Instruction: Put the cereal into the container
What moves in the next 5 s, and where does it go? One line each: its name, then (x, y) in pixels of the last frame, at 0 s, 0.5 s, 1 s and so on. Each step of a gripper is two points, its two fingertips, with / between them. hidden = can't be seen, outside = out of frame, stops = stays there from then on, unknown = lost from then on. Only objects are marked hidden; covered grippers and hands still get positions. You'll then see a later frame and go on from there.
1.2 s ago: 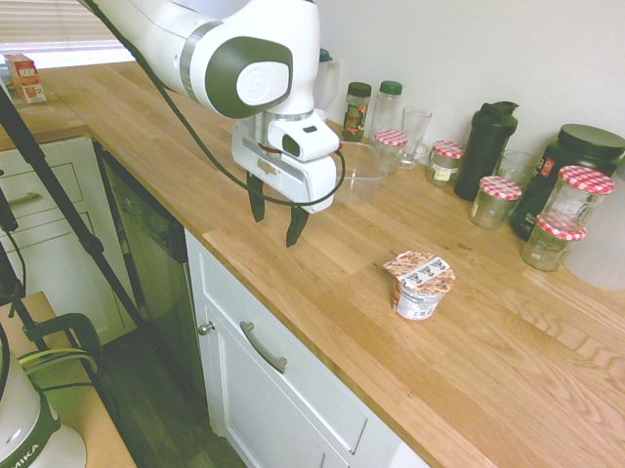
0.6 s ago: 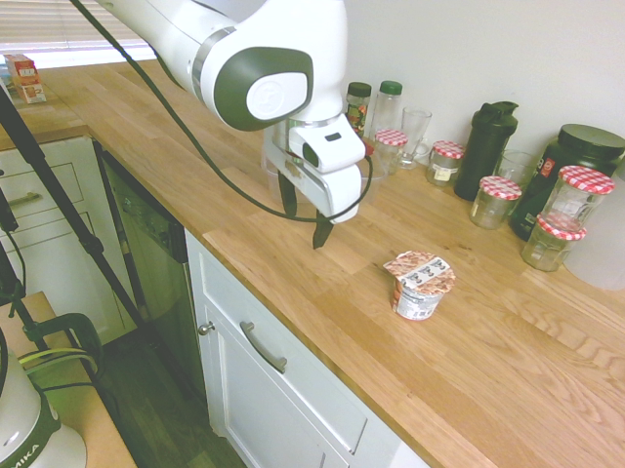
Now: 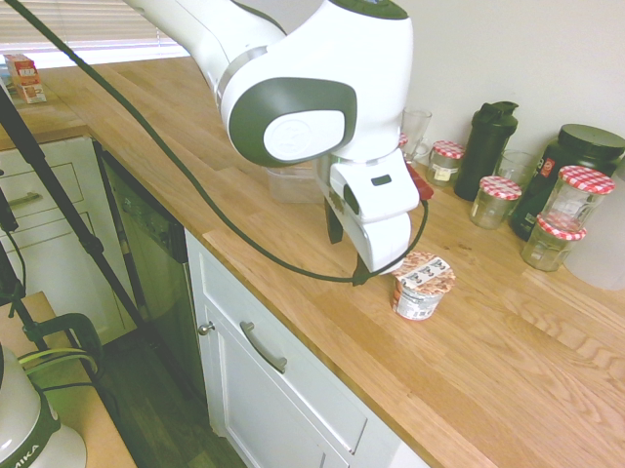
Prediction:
cereal cup: (419, 286) (422, 288) (424, 289) (431, 291) (439, 292) (447, 293) (453, 291) (458, 285) (449, 248) (404, 182) (341, 138)
gripper: (358, 278)/(336, 239) (386, 292)/(366, 251) (414, 313)/(394, 272) (429, 314)/(407, 278) (442, 308)/(418, 276) (451, 307)/(425, 275) (452, 306)/(425, 274) (450, 296)/(432, 275) (456, 274)/(438, 255) (396, 179)/(378, 171) (323, 117)/(309, 120)

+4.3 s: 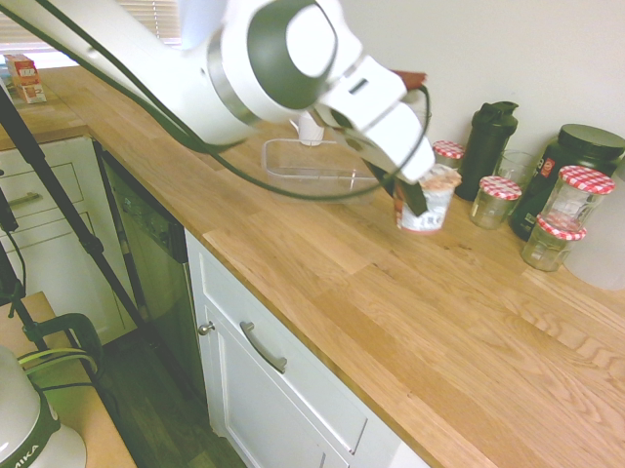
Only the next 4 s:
cereal cup: (425, 197) (362, 153) (308, 116) (310, 131) (312, 145) (314, 150) (322, 169) stops
gripper: (428, 215)/(408, 202) (338, 128)/(323, 129) (309, 111)/(294, 116) (315, 123)/(296, 127) (320, 140)/(300, 144) (323, 145)/(302, 148) (332, 164)/(310, 168) (335, 165)/(313, 170) (341, 152)/(308, 160)

